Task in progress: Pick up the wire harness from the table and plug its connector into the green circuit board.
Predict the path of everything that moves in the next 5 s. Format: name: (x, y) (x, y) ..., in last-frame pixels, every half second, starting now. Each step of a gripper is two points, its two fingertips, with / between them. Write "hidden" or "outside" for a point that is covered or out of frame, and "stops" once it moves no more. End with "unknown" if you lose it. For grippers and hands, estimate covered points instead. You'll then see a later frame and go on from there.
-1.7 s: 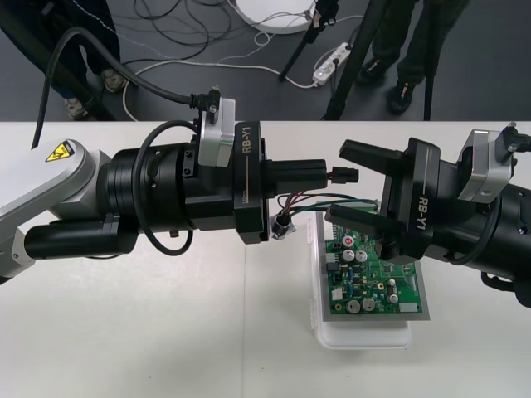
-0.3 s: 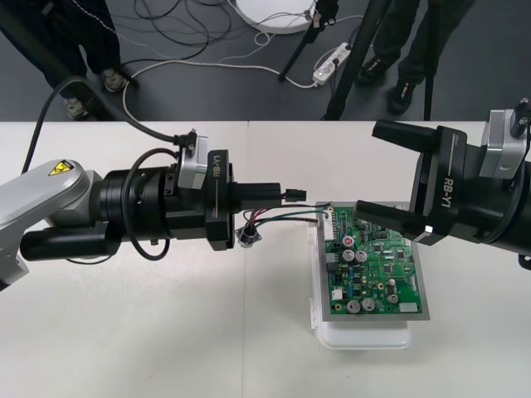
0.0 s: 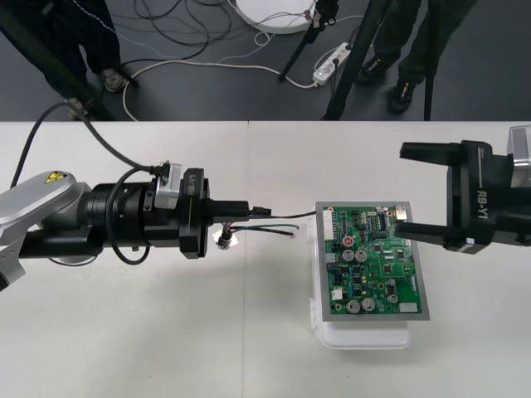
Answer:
wire harness: (254, 226) (249, 243) (248, 259) (260, 261) (272, 262) (281, 266) (287, 269) (289, 270) stops
robot's left gripper: (244, 217)/(244, 217) (231, 239)/(231, 238) (243, 254)/(243, 253) (258, 256)/(258, 255) (275, 257)/(275, 256) (286, 267)/(286, 266) (297, 272)/(297, 271) (301, 273)/(301, 272) stops
robot's right gripper: (396, 220)/(401, 151) (456, 251)/(447, 187) (490, 270)/(476, 213) (492, 269)/(482, 213) (474, 284)/(464, 231) (459, 277)/(447, 226) (443, 277)/(429, 225) (435, 277)/(422, 225) (424, 273)/(413, 222) stops

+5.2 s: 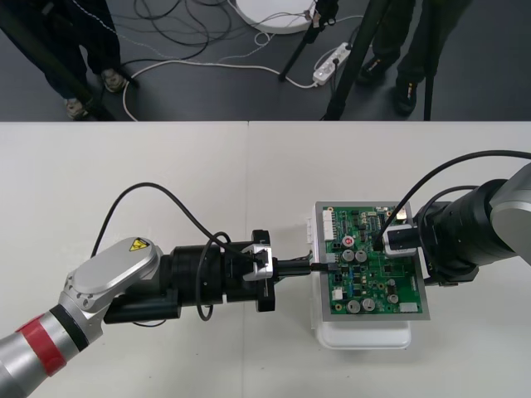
robot's left gripper: (304, 273)/(304, 273) (305, 273)/(305, 272) (307, 271)/(306, 271) (309, 273)/(309, 272) (311, 274)/(311, 273) (312, 276)/(311, 270) (310, 298)/(301, 243) (299, 298)/(290, 242) (248, 300)/(246, 245) (184, 304)/(196, 247) (127, 286)/(150, 224)
robot's right gripper: (425, 274)/(413, 223) (425, 274)/(414, 223) (425, 273)/(414, 222) (425, 273)/(414, 222) (425, 274)/(413, 222) (425, 273)/(414, 222) (440, 274)/(431, 222) (489, 279)/(480, 223) (499, 280)/(489, 216) (526, 266)/(514, 200) outside/(529, 179)

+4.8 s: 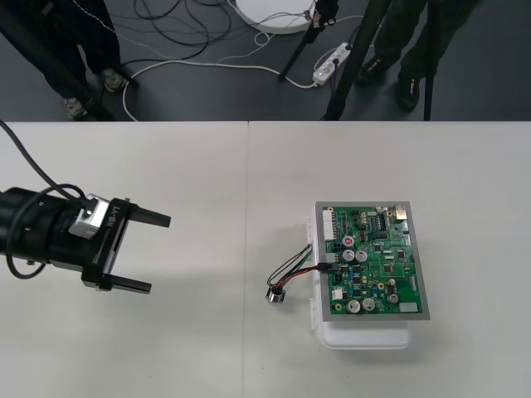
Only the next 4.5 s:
robot's left gripper: (146, 289)/(165, 231) (104, 269)/(126, 205) (67, 266)/(94, 191) (39, 276)/(71, 201) stops
robot's right gripper: outside/(529, 190) (524, 256)/(507, 190) (520, 260)/(500, 192) outside/(509, 194) outside/(523, 189) outside/(524, 204) outside stops

